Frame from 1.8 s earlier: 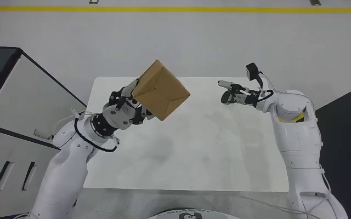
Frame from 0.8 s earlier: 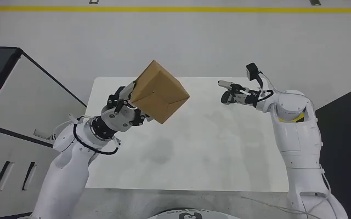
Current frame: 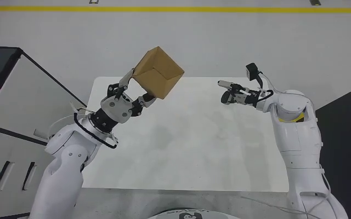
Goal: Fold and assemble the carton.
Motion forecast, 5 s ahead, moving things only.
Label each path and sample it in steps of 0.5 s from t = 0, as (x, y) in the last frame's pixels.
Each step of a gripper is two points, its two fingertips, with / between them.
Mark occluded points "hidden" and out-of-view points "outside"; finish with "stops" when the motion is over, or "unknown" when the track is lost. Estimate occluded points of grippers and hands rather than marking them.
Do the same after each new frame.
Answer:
brown cardboard box: (158, 73) (163, 86) (163, 96) (163, 96) (167, 104) (170, 111) (171, 117) (171, 123) (172, 129) (175, 130) (179, 131)
robot's left gripper: (156, 91)/(137, 71) (159, 99)/(140, 80) (157, 102)/(148, 92) (155, 100)/(152, 94) (158, 102)/(159, 101) (159, 106)/(164, 113) (160, 116)/(168, 126) (157, 121)/(166, 133) (161, 120)/(170, 132) (170, 123)/(177, 137) (174, 124)/(179, 139)

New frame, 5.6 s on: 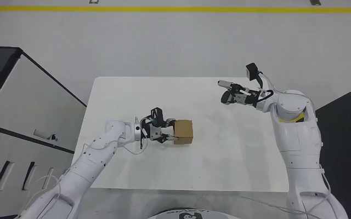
robot's left gripper: (176, 122)/(179, 138) (176, 121)/(179, 136) (177, 124)/(177, 140) (176, 122)/(178, 138) (176, 122)/(177, 138) (176, 123)/(177, 138) (174, 120)/(175, 142) (170, 115)/(171, 146) (161, 112)/(162, 144) (149, 112)/(151, 145) (134, 111)/(139, 145)

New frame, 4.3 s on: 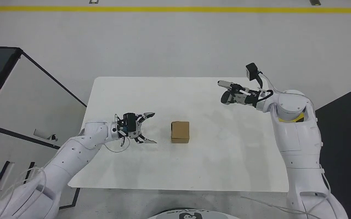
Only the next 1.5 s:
robot's left gripper: (154, 111)/(156, 144) (140, 111)/(144, 145) (131, 112)/(138, 147) (131, 112)/(138, 147)

